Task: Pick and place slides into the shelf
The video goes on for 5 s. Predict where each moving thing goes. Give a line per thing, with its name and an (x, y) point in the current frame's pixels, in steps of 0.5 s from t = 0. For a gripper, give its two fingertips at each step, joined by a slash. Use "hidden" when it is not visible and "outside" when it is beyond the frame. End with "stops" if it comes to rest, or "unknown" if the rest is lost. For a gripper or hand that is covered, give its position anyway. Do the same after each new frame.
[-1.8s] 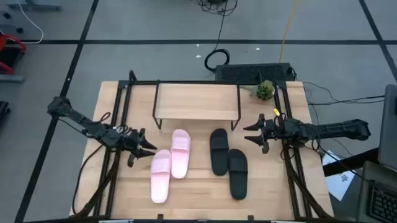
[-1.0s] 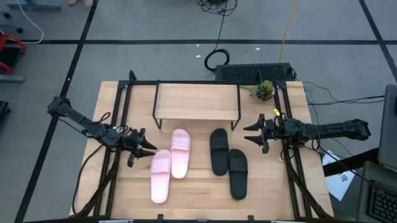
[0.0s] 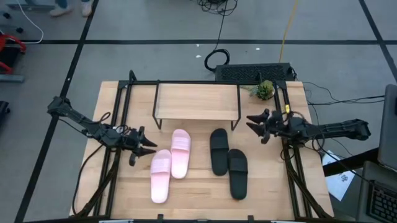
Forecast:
robot's left gripper: (158, 146)/(157, 151) (155, 137)/(154, 140) (149, 135)/(145, 138) (154, 161)/(152, 165) (154, 198)/(154, 203) (156, 204)/(158, 208) (155, 182)/(158, 186) (154, 181)/(157, 185) (151, 178)/(156, 183) (150, 174)/(159, 182) (152, 171)/(158, 177)
robot's right gripper: (246, 123)/(246, 117) (257, 108)/(256, 105) (270, 116)/(264, 109) (250, 151)/(242, 144) (249, 167)/(241, 159) (266, 189)/(256, 180) stops

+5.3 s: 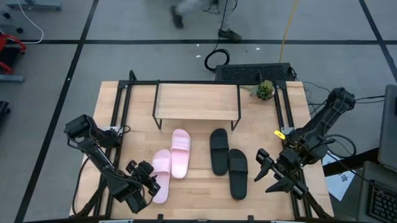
pink slide: (161, 176) (161, 176) (161, 176) (162, 175) (160, 176) (164, 163) (173, 127) (174, 98) (170, 98) (169, 98) (167, 99)
robot's left gripper: (151, 170)/(157, 175) (154, 165)/(160, 171) (157, 161)/(162, 168) (158, 161)/(162, 166) (159, 167)/(160, 167) (165, 152)/(165, 152) (170, 97)/(170, 97) (172, 83)/(172, 83) (168, 86)/(168, 86) stops
robot's right gripper: (265, 191)/(255, 181) (260, 185)/(252, 175) (260, 185)/(252, 175) (260, 185)/(252, 174) (258, 182)/(250, 172) (258, 183)/(250, 172) (254, 179)/(248, 168) (249, 166)/(245, 156) (252, 151)/(250, 141) (251, 144)/(250, 134) (251, 144)/(250, 134)

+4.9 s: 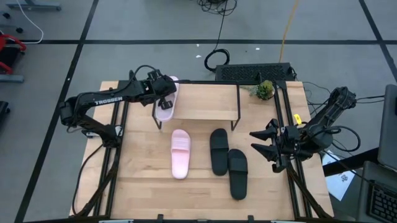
robot's left gripper: (167, 86)/(167, 86) (167, 86)/(168, 88) (166, 84)/(169, 89) (165, 83)/(168, 90) (167, 86)/(171, 94) (166, 85)/(171, 95) (165, 126)/(168, 137) (179, 153)/(180, 164) (183, 145)/(185, 155) (180, 142)/(182, 151) (182, 146)/(182, 147)

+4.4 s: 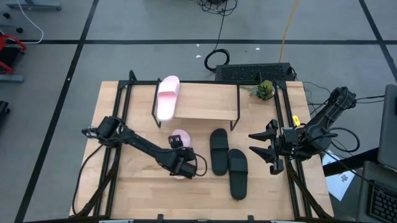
pink slide: (181, 154) (183, 153) (185, 152) (188, 140) (191, 104) (190, 102) (187, 100) stops
robot's left gripper: (180, 143)/(182, 153) (181, 143)/(182, 146) (182, 150)/(182, 150) (188, 117)/(188, 118) (194, 88)/(194, 88) (193, 87)/(193, 87) (189, 87)/(189, 87) (189, 86)/(189, 86) (187, 87)/(187, 87) stops
robot's right gripper: (249, 147)/(249, 136) (249, 147)/(249, 136) (249, 147)/(249, 136) (249, 147)/(249, 136) (249, 143)/(249, 133) (249, 138)/(250, 129) (249, 132)/(251, 123) stops

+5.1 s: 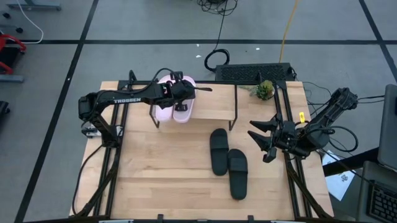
pink slide: (184, 99) (184, 99) (184, 99) (185, 99) (192, 99) (189, 100) (189, 100) (189, 100) (189, 99) (188, 98) (186, 97)
robot's left gripper: (185, 86)/(185, 88) (184, 84)/(185, 89) (184, 84)/(185, 90) (185, 84)/(186, 90) (184, 85)/(185, 91) (185, 85)/(186, 91) (189, 88)/(189, 94) (192, 89)/(192, 95) (191, 88)/(191, 92) (188, 86)/(188, 86) (185, 87)/(185, 87)

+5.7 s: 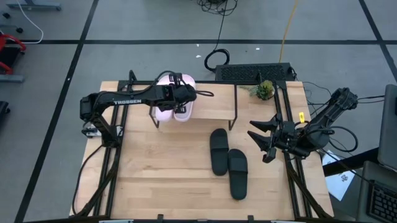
robot's left gripper: (183, 88)/(183, 88) (182, 88)/(183, 90) (182, 87)/(183, 93) (183, 88)/(184, 96) (178, 102)/(182, 112) (165, 125)/(169, 136) (167, 128)/(171, 139) (166, 124)/(170, 135) stops
robot's right gripper: (248, 131)/(250, 122) (248, 131)/(250, 122) (248, 131)/(250, 122) (248, 131)/(250, 122) (246, 134)/(248, 125) (228, 161)/(228, 152) (229, 158)/(229, 150) (227, 153)/(228, 145) (226, 147)/(228, 140) (224, 147)/(227, 140) (223, 149)/(225, 141)

